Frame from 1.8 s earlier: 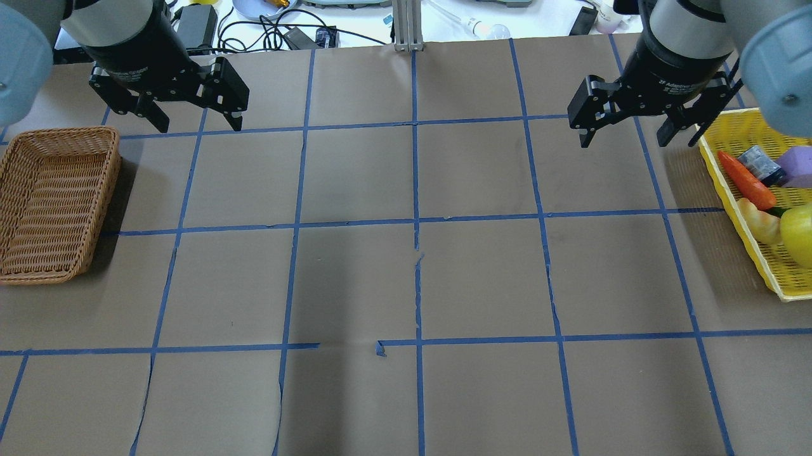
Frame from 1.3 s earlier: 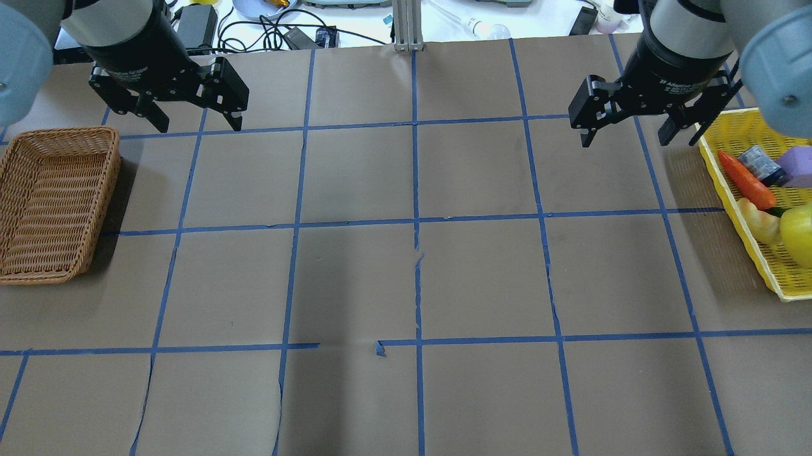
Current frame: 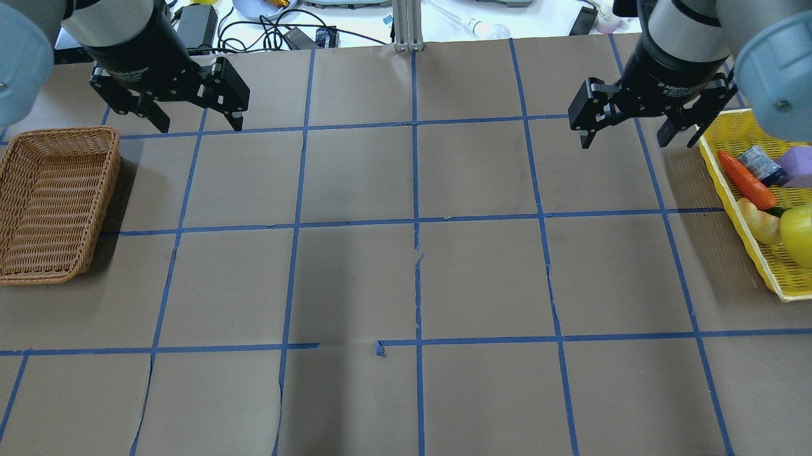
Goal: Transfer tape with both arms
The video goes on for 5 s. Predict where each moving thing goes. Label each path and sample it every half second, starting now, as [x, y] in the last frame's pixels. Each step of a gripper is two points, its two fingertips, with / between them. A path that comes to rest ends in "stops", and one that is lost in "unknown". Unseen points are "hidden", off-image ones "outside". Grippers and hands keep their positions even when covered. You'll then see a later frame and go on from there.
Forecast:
yellow tape roll: [807, 234] [807, 234] [807, 234] [807, 234] [807, 234] [807, 234] [807, 234] hidden hidden hidden [634, 165]
toy croissant: [766, 224] [766, 224] [766, 224] [766, 224] [766, 224] [766, 224] [766, 224] [776, 229] [784, 233] stops
robot's right gripper: [587, 142]/[658, 141] [586, 143]/[658, 142] [614, 140]/[684, 137] [752, 146]/outside outside outside [807, 210]/outside [804, 223]/outside outside [784, 174]/[799, 178] [577, 143]/[590, 147]

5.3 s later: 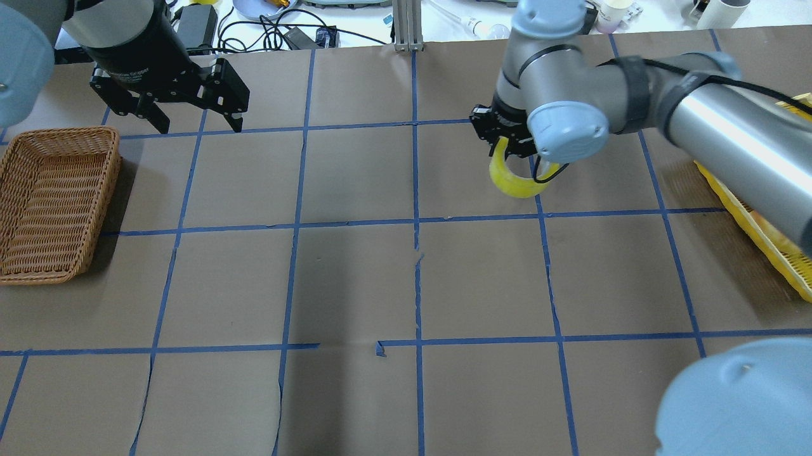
yellow tape roll: [524, 166] [456, 182] [416, 197] stops
robot's left gripper: [170, 129]/[238, 127] [169, 129]/[237, 126] [169, 129]/[237, 126] [169, 129]/[237, 126] [171, 127]/[238, 125] [171, 128]/[238, 124] [199, 126]/[263, 122] [290, 139]/[341, 136] [356, 165]/[399, 162] [371, 187]/[413, 186] [372, 189]/[413, 188]
robot's right gripper: [497, 152]/[508, 157] [423, 168]/[431, 174] [396, 181]/[404, 187] [393, 159]/[424, 177] [495, 109]/[547, 121] [614, 103]/[679, 103] [589, 120]/[658, 116] [570, 138]/[639, 134] [573, 139]/[642, 135] [573, 140]/[642, 136] [582, 142]/[652, 136]

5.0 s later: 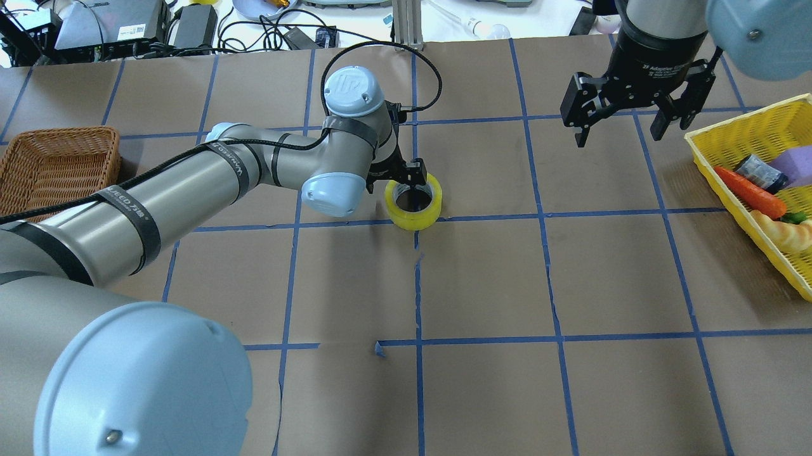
yellow tape roll: [414, 199] [413, 196] [363, 173] [237, 146] [89, 148] [48, 180] [59, 194] stops
robot's left gripper: [372, 189]/[413, 188] [381, 199]/[403, 199] [359, 182]/[369, 181] [207, 139]/[218, 139] [45, 146]/[56, 148] [17, 175]/[26, 178] [27, 178]/[47, 182] [53, 124]/[96, 128] [150, 103]/[206, 99] [225, 140]/[289, 131] [181, 129]/[249, 122]

